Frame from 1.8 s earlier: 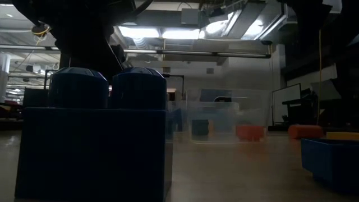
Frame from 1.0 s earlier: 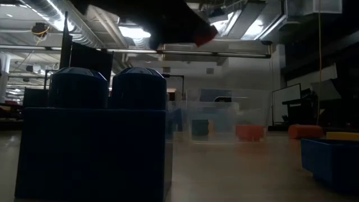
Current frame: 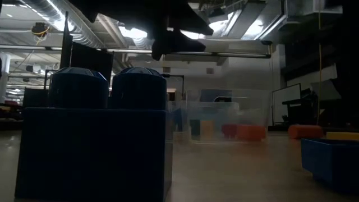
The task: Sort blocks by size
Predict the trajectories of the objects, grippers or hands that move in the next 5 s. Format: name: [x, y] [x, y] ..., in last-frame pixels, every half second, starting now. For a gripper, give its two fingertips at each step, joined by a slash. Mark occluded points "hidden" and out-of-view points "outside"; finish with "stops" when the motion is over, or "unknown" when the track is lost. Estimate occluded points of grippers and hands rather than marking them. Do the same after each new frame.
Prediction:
yellow block: [344, 140] [340, 140] [335, 127] [290, 80] [227, 47] [218, 70] [213, 112] [211, 130] stops
robot's left gripper: [203, 46]/[210, 32] [201, 26]/[205, 3] [192, 5]/outside [142, 14]/outside [35, 27]/outside outside outside outside outside [67, 31]/outside [76, 77]/[34, 36]
robot's right gripper: outside/[342, 105] [358, 154]/[318, 140] [357, 159]/[326, 151] [288, 68]/[270, 69] [216, 65]/[213, 62] [214, 81]/[212, 79] [216, 82]/[212, 81] [216, 82]/[212, 81] [215, 42]/[207, 47] outside/[231, 11] outside

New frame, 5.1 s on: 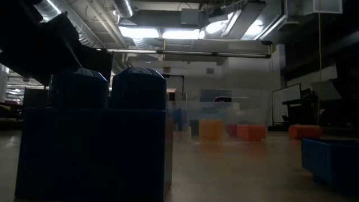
dark blue two-stud brick: [96, 139] [96, 139] [96, 139] [97, 139] [99, 135] [135, 74] [190, 42] [197, 74] [193, 92] [193, 106] [192, 117]
robot's left gripper: [76, 76]/[26, 31] [89, 75]/[49, 36] [91, 71]/[51, 29] [99, 101]/[57, 67] [110, 109]/[79, 85] [115, 44]/[103, 14] [198, 30]/[203, 21] [189, 73]/[194, 70] [189, 79]/[194, 75] [189, 81]/[197, 74] [193, 78]/[201, 71]
robot's right gripper: outside outside outside outside outside outside/[287, 7] outside outside/[352, 23] [345, 72]/[314, 66] [322, 116]/[298, 108] [308, 132]/[289, 126]

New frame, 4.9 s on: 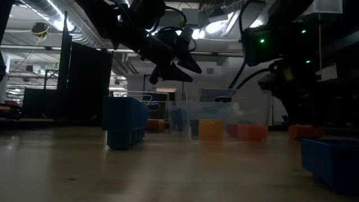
orange-red cylinder: [306, 132] [306, 132] [306, 132] [306, 132] [306, 132] [307, 132] [304, 127] [270, 96] [195, 60] [161, 70] [150, 105]
robot's left gripper: [192, 79]/[200, 72] [196, 75]/[204, 68] [197, 74]/[205, 67] [197, 74]/[205, 67] [197, 74]/[205, 67] [197, 74]/[205, 67] [198, 73]/[205, 65] [179, 34]/[184, 23] [102, 38]/[107, 25] [52, 34]/[60, 17] outside/[2, 24]
robot's right gripper: [312, 131]/[292, 124] [298, 131]/[288, 129] [295, 139]/[286, 136] [294, 140]/[285, 138] [293, 139]/[285, 136] [306, 139]/[291, 133] [312, 144]/[303, 141] [273, 102]/[267, 102] [178, 51]/[178, 52] [142, 66]/[146, 64] [140, 76]/[145, 73]

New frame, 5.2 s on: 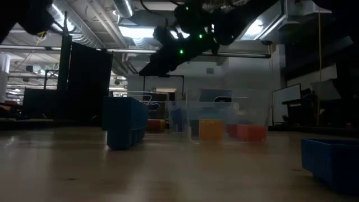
dark blue long brick: hidden hidden hidden hidden hidden hidden [55, 95] [173, 74] [192, 80] [195, 102] [195, 114]
robot's left gripper: outside outside outside outside outside outside [69, 90]/[69, 90] [191, 63]/[191, 63] [190, 85]/[192, 84] [190, 88]/[197, 85] [192, 85]/[201, 80]
robot's right gripper: [139, 72]/[145, 69] [143, 23]/[145, 24] [182, 5]/[183, 8] outside outside outside outside outside/[358, 32] outside outside outside

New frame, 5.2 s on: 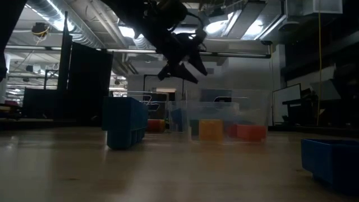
orange-red block: hidden hidden hidden [254, 54] [231, 94] hidden hidden hidden hidden hidden hidden
teal-blue long brick: [125, 122] [125, 122] [125, 122] [125, 122] [125, 122] [125, 122] [125, 122] [120, 120] [126, 118] [163, 52] [184, 49]
robot's left gripper: [197, 81]/[205, 74] [205, 51]/[211, 39] [205, 11]/outside outside [158, 12]/outside [134, 69]/[148, 58] [127, 98]/[141, 91] [125, 118]/[139, 115] [133, 114]/[134, 114] [157, 26]/[157, 25] [195, 43]/[196, 43]
robot's right gripper: outside outside outside [270, 63]/[254, 60] [228, 79]/[222, 76] [227, 82]/[220, 80] [227, 82]/[220, 80] [238, 41]/[229, 43] [274, 7]/[264, 15] [314, 14]/[301, 27] outside/[342, 34]

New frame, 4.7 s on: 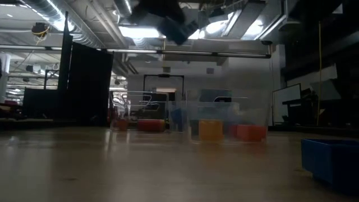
teal-blue long brick: [178, 26] [187, 65] [186, 76] [185, 87] [184, 99] [182, 106] [181, 114] stops
green long brick: hidden hidden hidden hidden hidden hidden hidden [299, 62] [273, 68] [231, 80] [200, 90]
robot's left gripper: [182, 23]/[182, 23] [192, 64]/[192, 64] [191, 93]/[192, 93] [188, 95]/[193, 95] [189, 93]/[194, 93] [190, 93]/[195, 93] [195, 82]/[201, 81] [196, 38]/[201, 35] [154, 25]/[158, 19] [129, 26]/[132, 18] [130, 28]/[134, 16]
robot's right gripper: [320, 20]/[305, 34] outside outside outside outside outside outside [339, 102]/[326, 97] [230, 61]/[227, 55] [202, 76]/[202, 73] [193, 97]/[193, 93]

